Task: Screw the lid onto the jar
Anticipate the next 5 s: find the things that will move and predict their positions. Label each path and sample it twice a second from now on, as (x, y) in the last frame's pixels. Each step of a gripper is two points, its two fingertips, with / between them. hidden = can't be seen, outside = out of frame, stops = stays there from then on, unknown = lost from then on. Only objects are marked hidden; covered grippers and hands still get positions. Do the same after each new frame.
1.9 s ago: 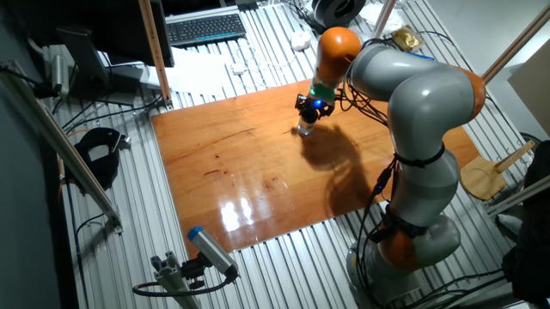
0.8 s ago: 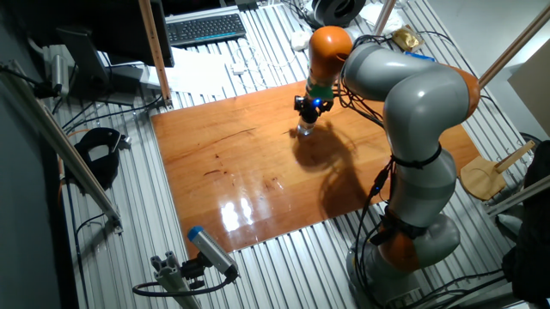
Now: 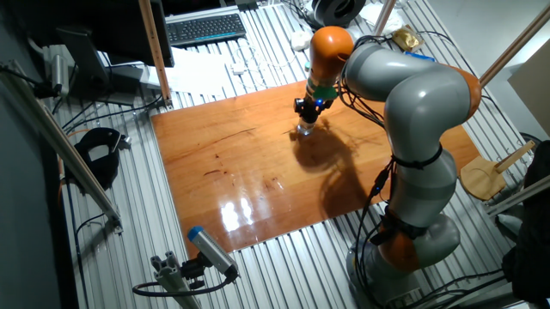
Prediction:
gripper: (300, 114)/(316, 112) (300, 114)/(315, 113) (300, 113)/(316, 114) (301, 112)/(316, 115) (300, 112)/(317, 114) (299, 112)/(316, 110) (299, 108)/(320, 103) stops

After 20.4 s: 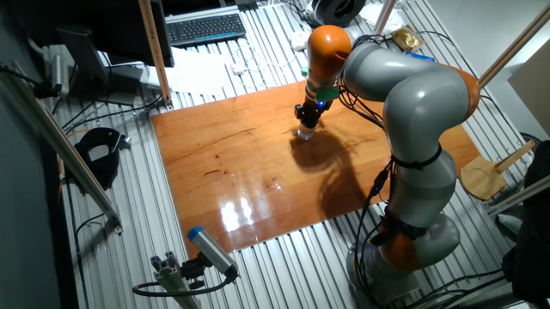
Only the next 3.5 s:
gripper: (301, 119)/(316, 115) (301, 121)/(315, 117) (300, 122)/(315, 118) (300, 120)/(316, 115) (300, 119)/(317, 114) (301, 118)/(317, 113) (304, 110)/(319, 105) (312, 103)/(319, 100)

